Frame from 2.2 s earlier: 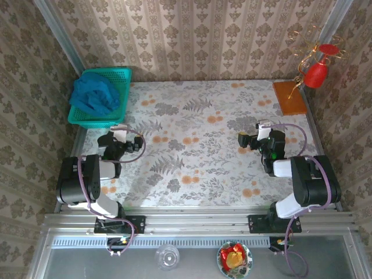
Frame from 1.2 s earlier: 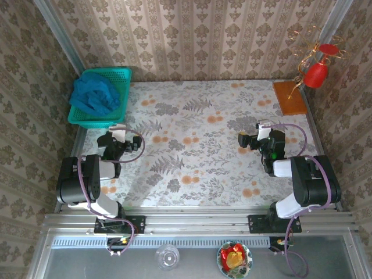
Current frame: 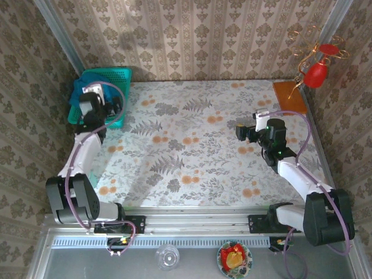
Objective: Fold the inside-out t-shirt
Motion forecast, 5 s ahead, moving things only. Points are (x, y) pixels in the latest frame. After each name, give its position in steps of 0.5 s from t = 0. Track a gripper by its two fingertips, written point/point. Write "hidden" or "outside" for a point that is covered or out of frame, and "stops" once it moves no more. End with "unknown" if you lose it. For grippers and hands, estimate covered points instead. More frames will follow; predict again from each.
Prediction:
blue t-shirt: (95, 94) (95, 94) (96, 95) (97, 95) (100, 93) (131, 88) (179, 118) (198, 139) (198, 139) (198, 139) (197, 135)
robot's left gripper: (92, 103)/(115, 99) (83, 107)/(99, 99) (91, 103)/(100, 98) (101, 103)/(101, 103) (95, 66)/(95, 66) (134, 36)/(135, 36) (229, 94)/(237, 102) (186, 118)/(195, 122) (153, 131)/(162, 131) (148, 129)/(158, 130) (156, 125)/(156, 125)
robot's right gripper: (239, 125)/(259, 121) (235, 127)/(255, 122) (236, 127)/(257, 121) (239, 127)/(260, 121) (241, 124)/(264, 118) (249, 118)/(272, 115) (266, 115)/(287, 120) (246, 128)/(261, 132) (213, 154)/(223, 156) (211, 152)/(213, 152) (216, 134)/(216, 134)

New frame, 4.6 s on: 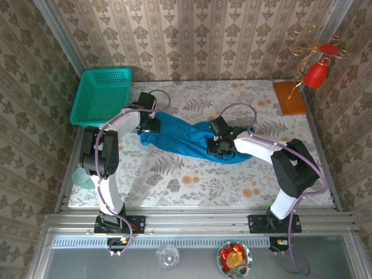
blue t-shirt: (198, 139) (196, 134) (203, 106) (213, 127) (220, 138) (220, 138) (220, 138) (217, 137) (216, 137) (221, 136) (216, 127)
robot's left gripper: (148, 128)/(156, 129) (154, 119)/(154, 119) (165, 76)/(165, 76) (228, 141)/(230, 144) (197, 129)/(202, 131) (173, 134)/(178, 135) (171, 134)/(177, 135) (185, 127)/(192, 132) (203, 126)/(209, 138) (193, 124)/(197, 130) (177, 102)/(178, 102)
robot's right gripper: (212, 150)/(212, 150) (217, 126)/(217, 126) (211, 65)/(211, 65) (234, 81)/(239, 83) (228, 120)/(236, 120) (218, 154)/(225, 151) (222, 157)/(223, 157) (223, 141)/(224, 141) (229, 134)/(229, 133) (245, 128)/(245, 128) (261, 117)/(261, 117)

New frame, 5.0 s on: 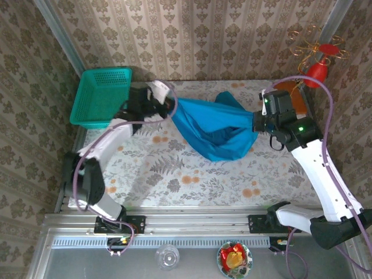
blue t-shirt: (216, 127) (207, 114) (197, 101) (192, 72) (192, 103) (192, 129) (191, 129) (191, 129) (192, 129) (195, 128) (197, 127)
robot's left gripper: (177, 101)/(177, 101) (143, 68)/(144, 69) (149, 56)/(149, 56) (127, 16)/(128, 16) (149, 133)/(150, 133) (158, 158)/(165, 161) (195, 142)/(204, 151) (201, 143)/(208, 151) (198, 139)/(198, 139) (198, 126)/(198, 127) (197, 124)/(197, 124)
robot's right gripper: (261, 116)/(261, 116) (283, 77)/(283, 77) (253, 56)/(253, 56) (265, 3)/(266, 3) (237, 109)/(237, 109) (228, 134)/(228, 134) (223, 128)/(223, 128) (224, 122)/(224, 122) (235, 122)/(235, 122) (223, 145)/(229, 145) (200, 167)/(200, 167)

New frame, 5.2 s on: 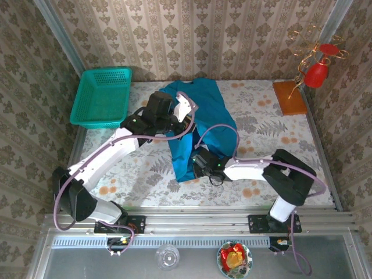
blue t-shirt: (198, 127) (201, 124) (195, 119) (189, 126) (190, 141) (193, 146) (199, 151) (206, 150) (206, 151) (201, 153) (198, 156)
robot's left gripper: (195, 125)/(196, 125) (206, 128)/(206, 128) (205, 130)/(205, 131) (192, 124)/(192, 124) (168, 117)/(168, 117) (166, 127)/(166, 127) (166, 139)/(166, 139) (151, 133)/(151, 133) (151, 129)/(159, 128) (201, 129)/(210, 133) (212, 145)/(217, 148)
robot's right gripper: (198, 166)/(198, 166) (190, 132)/(193, 132) (171, 126)/(186, 124) (184, 135)/(188, 134) (198, 148)/(198, 148) (198, 143)/(198, 143) (205, 134)/(205, 133) (256, 134)/(257, 134) (239, 164)/(240, 164) (235, 160)/(235, 160) (235, 159)/(235, 159)

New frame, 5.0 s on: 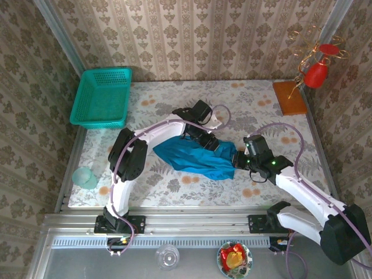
blue t-shirt: (198, 156) (200, 150) (199, 149) (201, 159) (201, 159) (201, 159) (206, 154) (216, 154) stops
robot's left gripper: (212, 145)/(216, 148) (183, 116)/(183, 117) (158, 139)/(158, 139) (160, 152)/(166, 152) (156, 145)/(162, 146) (149, 148)/(155, 148) (155, 149)/(161, 149) (167, 147)/(174, 148) (175, 146)/(184, 149) (167, 150)/(174, 153) (164, 153)/(169, 154)
robot's right gripper: (235, 159)/(235, 159) (244, 148)/(244, 148) (243, 156)/(243, 156) (226, 151)/(234, 151) (186, 152)/(196, 150) (189, 148)/(189, 148) (243, 128)/(243, 128) (276, 144)/(276, 144) stops

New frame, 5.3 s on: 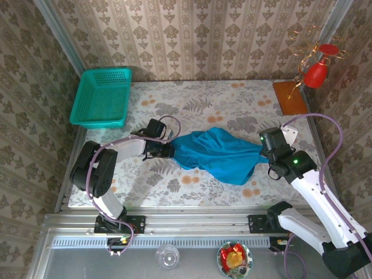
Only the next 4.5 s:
blue t-shirt: (217, 155) (214, 141) (208, 137) (201, 135) (195, 133) (203, 142) (206, 146) stops
robot's left gripper: (169, 153)/(172, 153) (155, 128)/(155, 128) (108, 72)/(108, 72) (107, 57)/(107, 57) (136, 96)/(136, 96) (155, 108)/(155, 108) (160, 122)/(164, 121) (170, 149)/(176, 147) (174, 148)/(176, 147) (174, 146)/(174, 146)
robot's right gripper: (276, 145)/(276, 146) (280, 137)/(280, 137) (302, 80)/(302, 80) (282, 86)/(282, 86) (269, 124)/(269, 124) (270, 137)/(270, 137) (275, 143)/(275, 143) stops

